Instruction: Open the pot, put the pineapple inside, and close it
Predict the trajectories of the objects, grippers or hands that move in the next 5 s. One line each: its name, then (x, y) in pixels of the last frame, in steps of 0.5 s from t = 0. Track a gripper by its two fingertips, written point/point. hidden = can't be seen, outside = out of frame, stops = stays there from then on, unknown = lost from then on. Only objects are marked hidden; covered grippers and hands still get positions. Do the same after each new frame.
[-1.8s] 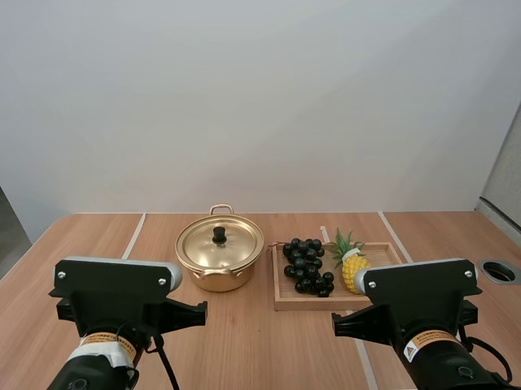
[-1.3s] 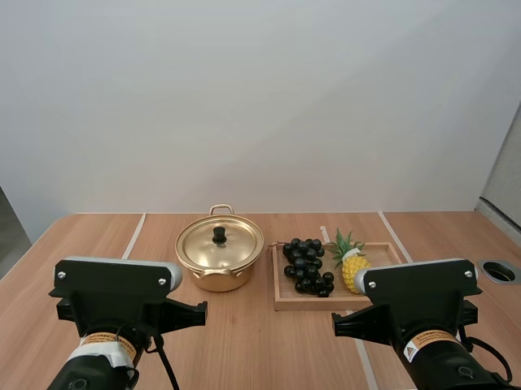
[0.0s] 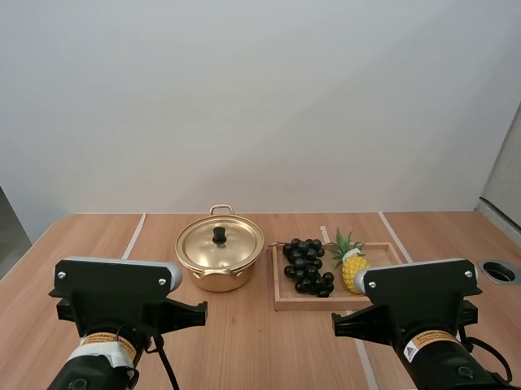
robot's left gripper: (156, 273)/(156, 273) (156, 273)/(156, 273) (156, 273)/(156, 273) (156, 273)/(156, 273) (156, 273)/(156, 273) (133, 276)/(177, 276) (132, 247)/(184, 254) outside/(125, 59) outside (131, 84)/(179, 95) (176, 157)/(211, 173)
robot's right gripper: (382, 288)/(382, 288) (380, 288)/(380, 288) (383, 288)/(383, 288) (384, 288)/(384, 288) (384, 289)/(384, 289) (361, 290)/(407, 288) (364, 287)/(414, 290) (366, 284)/(417, 284) (370, 282)/(421, 279) (372, 287)/(424, 284) (373, 288)/(424, 285)

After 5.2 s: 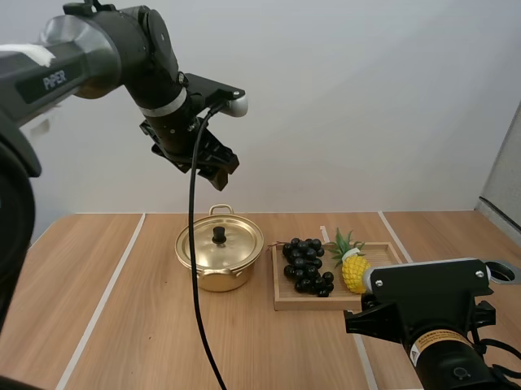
gold pot lid with black knob: (220, 242) (220, 242) (220, 242) (220, 242) (220, 242) (221, 239) (219, 133) (205, 0) hidden hidden hidden
robot's left gripper: (188, 171)/(221, 186) (203, 196)/(232, 208) (207, 217)/(235, 227) (205, 227)/(231, 238) (205, 227)/(231, 238) (213, 235)/(222, 240) (208, 150)/(218, 156) outside outside stops
robot's right gripper: (374, 288)/(425, 285) (378, 290)/(430, 288) (379, 290)/(432, 288) (380, 290)/(432, 288) (381, 291)/(433, 289) (382, 293)/(434, 291) (382, 294)/(435, 291) (382, 294)/(435, 291) (382, 294)/(435, 291) (384, 280)/(436, 271) (393, 185)/(456, 174)

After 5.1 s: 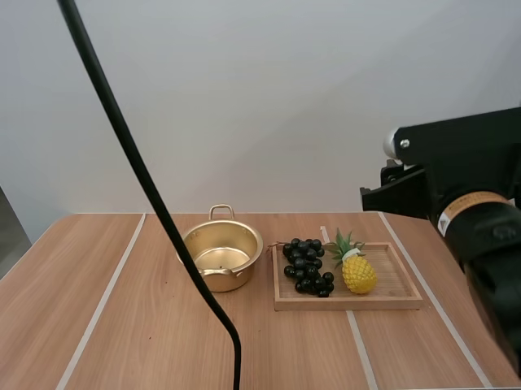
yellow toy pineapple: (354, 265) (354, 265) (354, 265) (354, 265) (353, 265) (348, 264) (347, 264) (356, 264) (356, 264) (357, 263) (359, 250)
robot's right gripper: (393, 168)/(455, 158) (377, 246)/(423, 242) (362, 237)/(406, 237) (355, 241)/(396, 242) (348, 257)/(388, 256) (330, 265)/(367, 261) (327, 265)/(362, 258) (341, 259)/(377, 255) (342, 263)/(379, 258) (339, 272)/(372, 266) (343, 267)/(371, 262)

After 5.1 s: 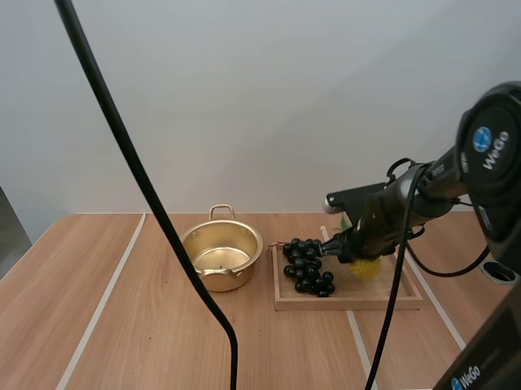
yellow toy pineapple: (360, 249) (373, 130) (382, 82) (344, 81) (242, 128) (201, 204) (220, 236) (226, 246) (225, 251) (224, 253) (226, 249)
robot's right gripper: (344, 256)/(371, 251) (355, 136)/(389, 133) (367, 82)/(408, 80) (318, 69)/(356, 67) (232, 121)/(262, 112) (188, 201)/(211, 184) (212, 248)/(231, 228) (217, 251)/(236, 232) (218, 266)/(237, 246) (220, 265)/(240, 240) (218, 246)/(239, 220)

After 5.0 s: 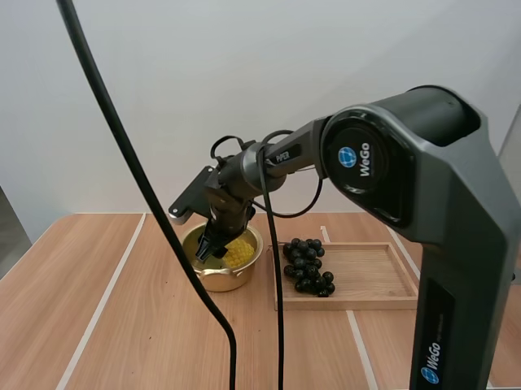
gold pot lid with black knob: hidden hidden hidden hidden (192, 66) (203, 144) (213, 214) (220, 242) stops
robot's left gripper: outside outside outside outside (168, 32)/(184, 37) (190, 160)/(203, 164) (208, 209)/(220, 211) (210, 214)/(231, 219) (211, 216)/(232, 221) (164, 105)/(190, 108) (60, 79)/(110, 87)
robot's right gripper: (218, 246)/(239, 220) (220, 174)/(250, 151) (326, 64)/(375, 45) (396, 33)/(464, 9) (434, 24)/(511, 2) (447, 16)/outside (448, 16)/outside (448, 17)/outside (448, 18)/outside (441, 33)/(519, 14) (404, 63)/(470, 51)

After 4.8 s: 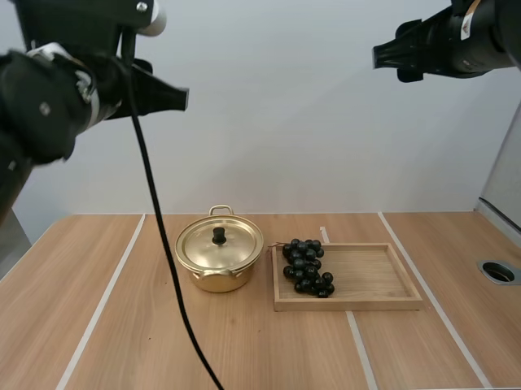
robot's left gripper: (133, 87)/(164, 90) (73, 149)/(115, 153) (110, 178)/(110, 178) (139, 212)/(139, 212) (151, 233)/(151, 233) (150, 233)/(150, 233) (150, 233)/(150, 233) (149, 233)/(150, 233) (157, 262)/(157, 262) (152, 279)/(152, 278) (152, 279)/(152, 278)
robot's right gripper: (429, 43)/(504, 25) (403, 110)/(438, 104) (377, 213)/(377, 213) (345, 210)/(345, 210) (317, 218)/(317, 218) (323, 224)/(323, 224) (364, 208)/(364, 208) (387, 222)/(387, 222) (378, 259)/(378, 259) (383, 286)/(383, 286) (371, 290)/(371, 290)

